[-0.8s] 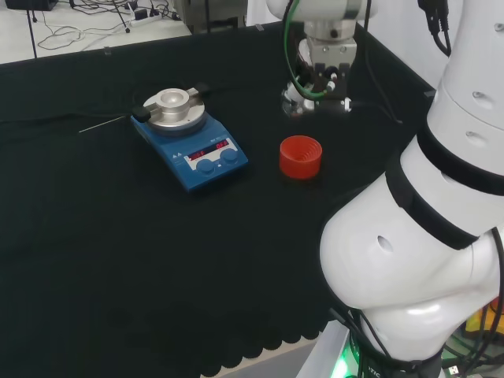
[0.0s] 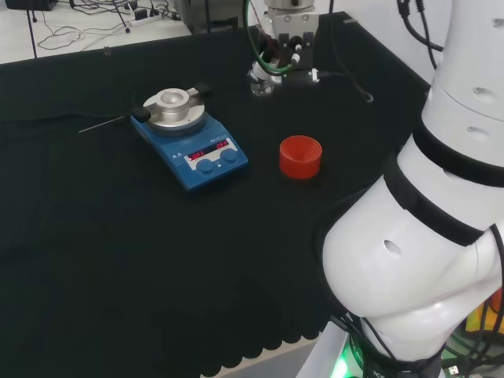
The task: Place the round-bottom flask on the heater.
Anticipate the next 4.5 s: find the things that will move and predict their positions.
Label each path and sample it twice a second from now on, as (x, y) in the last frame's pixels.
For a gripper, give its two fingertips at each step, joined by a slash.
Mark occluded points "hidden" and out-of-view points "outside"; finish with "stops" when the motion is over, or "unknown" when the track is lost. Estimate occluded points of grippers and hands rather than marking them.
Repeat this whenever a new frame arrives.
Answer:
glass round-bottom flask: (260, 83) (233, 69) (206, 54) (187, 66) (180, 76) (177, 81) (174, 86) (171, 91) stops
robot gripper: (262, 78)/(255, 70) (234, 62)/(228, 55) (206, 46)/(201, 39) (187, 57)/(183, 50) (180, 67)/(176, 60) (177, 72)/(174, 65) (174, 77)/(171, 69) (171, 82)/(168, 74) (173, 81)/(170, 71) (175, 80)/(172, 68)

